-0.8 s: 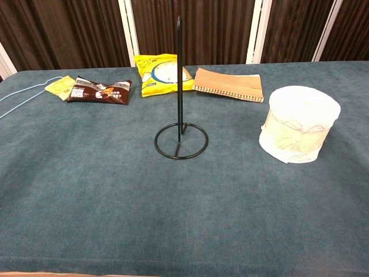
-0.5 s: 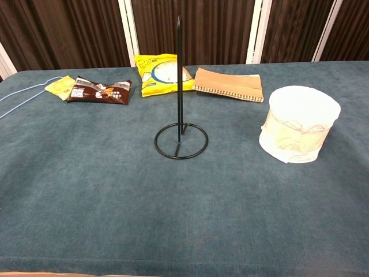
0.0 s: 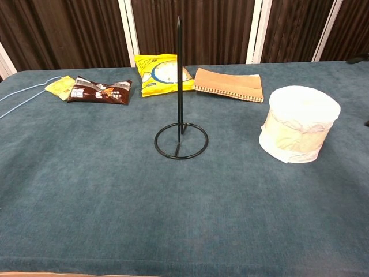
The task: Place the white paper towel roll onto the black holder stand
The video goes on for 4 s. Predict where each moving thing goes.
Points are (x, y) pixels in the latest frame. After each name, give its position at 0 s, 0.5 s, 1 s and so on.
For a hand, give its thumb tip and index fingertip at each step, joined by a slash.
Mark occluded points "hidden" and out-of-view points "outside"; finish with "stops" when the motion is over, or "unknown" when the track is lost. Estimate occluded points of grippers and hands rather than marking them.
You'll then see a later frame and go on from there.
white paper towel roll: (299, 123) (299, 123) (297, 119) (292, 99) (263, 20) (207, 3) (188, 12) (188, 50) (190, 86)
black wire holder stand: (181, 106) (181, 106) (181, 106) (181, 106) (181, 106) (181, 106) (181, 106) (185, 104) (189, 102)
black and silver robot hand: (366, 124)/(347, 62) (326, 134)/(310, 85) (315, 128)/(304, 82) (305, 106)/(298, 63) (298, 35)/(297, 0) outside outside outside (206, 26)/(199, 0)

